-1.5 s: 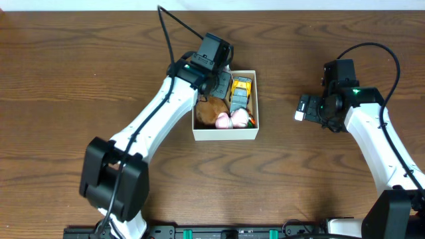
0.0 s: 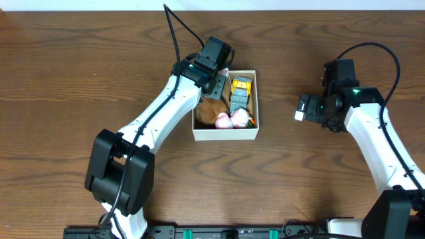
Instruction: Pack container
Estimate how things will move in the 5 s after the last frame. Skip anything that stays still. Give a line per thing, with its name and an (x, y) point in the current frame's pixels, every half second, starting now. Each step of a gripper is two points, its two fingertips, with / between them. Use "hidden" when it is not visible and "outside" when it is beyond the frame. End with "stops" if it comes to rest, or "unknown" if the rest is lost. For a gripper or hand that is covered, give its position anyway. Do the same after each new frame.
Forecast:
small pink-white rattle drum with wooden stick: (223, 76) (224, 77) (224, 78) (224, 79) (225, 79) (226, 80) (228, 80) hidden (214, 91) stops
robot's left gripper: (195, 82)/(215, 86) (194, 81)/(211, 86) (194, 85)/(211, 89) (195, 92)/(212, 97) (193, 82)/(204, 86) (208, 85)/(213, 86) (219, 93)/(223, 95) (225, 98)/(236, 101) (165, 63)/(199, 66) (123, 68)/(158, 62) (103, 89)/(141, 77)
robot's right gripper: (300, 112)/(332, 121) (300, 112)/(332, 121) (300, 111)/(332, 120) (300, 111)/(332, 120) (300, 111)/(332, 120) (300, 111)/(332, 120) (300, 111)/(332, 120) (300, 111)/(332, 120) (295, 81)/(328, 86) (297, 55)/(330, 58) (306, 63)/(345, 68)

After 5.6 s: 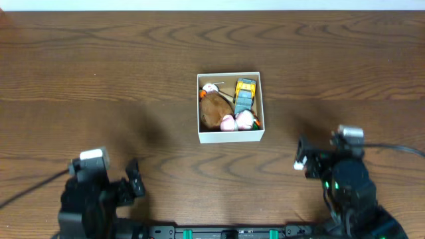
robot's left gripper: (96, 170)/(135, 162) (93, 173)/(132, 166) (93, 173)/(132, 166) (93, 173)/(132, 166) (94, 173)/(133, 166) (94, 173)/(133, 166) (94, 173)/(133, 166) (94, 174)/(133, 166) (103, 150)/(136, 141) (104, 140)/(136, 131) (104, 140)/(136, 131)
robot's right gripper: (302, 139)/(338, 143) (312, 149)/(347, 158) (312, 149)/(347, 158) (321, 146)/(356, 157) (315, 129)/(350, 132) (300, 135)/(334, 132) (296, 137)/(329, 131) stops

